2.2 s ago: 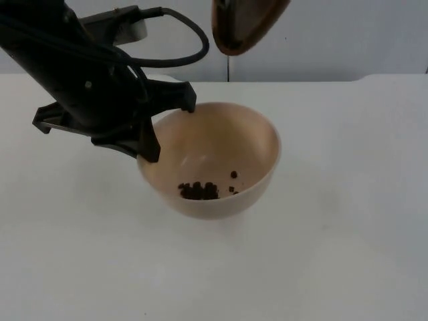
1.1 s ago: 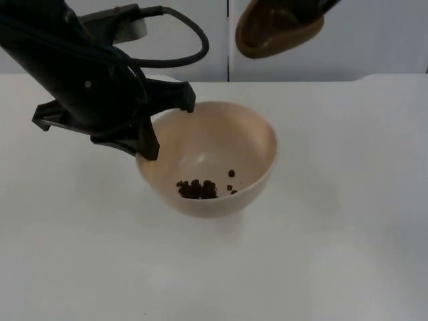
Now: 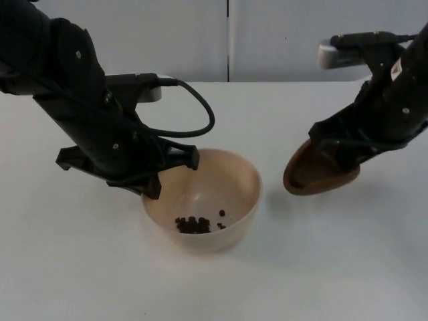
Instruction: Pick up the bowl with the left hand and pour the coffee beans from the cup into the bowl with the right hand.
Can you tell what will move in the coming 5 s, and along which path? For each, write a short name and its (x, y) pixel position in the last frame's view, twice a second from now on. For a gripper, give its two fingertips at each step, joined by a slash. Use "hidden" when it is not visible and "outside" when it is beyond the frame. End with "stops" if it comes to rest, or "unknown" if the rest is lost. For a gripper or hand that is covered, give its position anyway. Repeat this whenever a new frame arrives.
brown triangular cup: (321, 167) (344, 187) (360, 190) (358, 206) stops
robot's left gripper: (155, 195)/(156, 195) (155, 195)/(156, 195) (155, 195)/(156, 195) (153, 195)/(154, 195) (135, 198)/(170, 200) (128, 162)/(180, 163) (106, 48)/(168, 44) outside outside outside outside
robot's right gripper: (341, 162)/(349, 160) (365, 184)/(373, 184) (383, 190)/(391, 190) (380, 210)/(388, 210) (369, 209)/(396, 209) (363, 169)/(409, 172) (404, 66)/outside outside outside outside outside

